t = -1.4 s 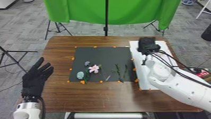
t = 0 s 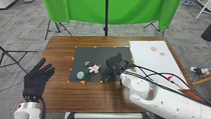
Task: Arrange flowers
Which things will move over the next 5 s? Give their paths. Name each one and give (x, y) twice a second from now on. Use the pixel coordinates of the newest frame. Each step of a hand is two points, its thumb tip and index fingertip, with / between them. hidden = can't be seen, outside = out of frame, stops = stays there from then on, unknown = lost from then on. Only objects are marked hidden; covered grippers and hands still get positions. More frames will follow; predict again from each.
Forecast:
small peach flower bud: (162, 54) hidden hidden hidden hidden hidden hidden hidden hidden (123, 65) (123, 65)
right robot hand: (108, 70)/(108, 66) (129, 63)/(128, 59) (150, 57)/(148, 53) (161, 56)/(157, 55) (161, 55)/(159, 54) (154, 53)/(152, 50) (129, 53)/(127, 50) (121, 66)/(119, 62) (122, 66)/(120, 62) (129, 50)/(133, 42) (142, 51)/(142, 46)

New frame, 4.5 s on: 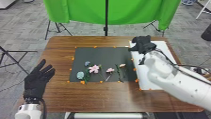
round peach blossom: hidden hidden hidden hidden (149, 50) (133, 66) (128, 71) (127, 72) (126, 73) (124, 73) (124, 73)
right robot hand: (129, 50)/(133, 42) (142, 51)/(142, 46) (155, 53)/(152, 51) (156, 53)/(154, 51) (152, 51)/(149, 48) (135, 66)/(131, 63) (130, 70)/(127, 67) (129, 71)/(126, 67) (128, 71)/(125, 67) (127, 67)/(128, 62) (135, 54)/(136, 54)

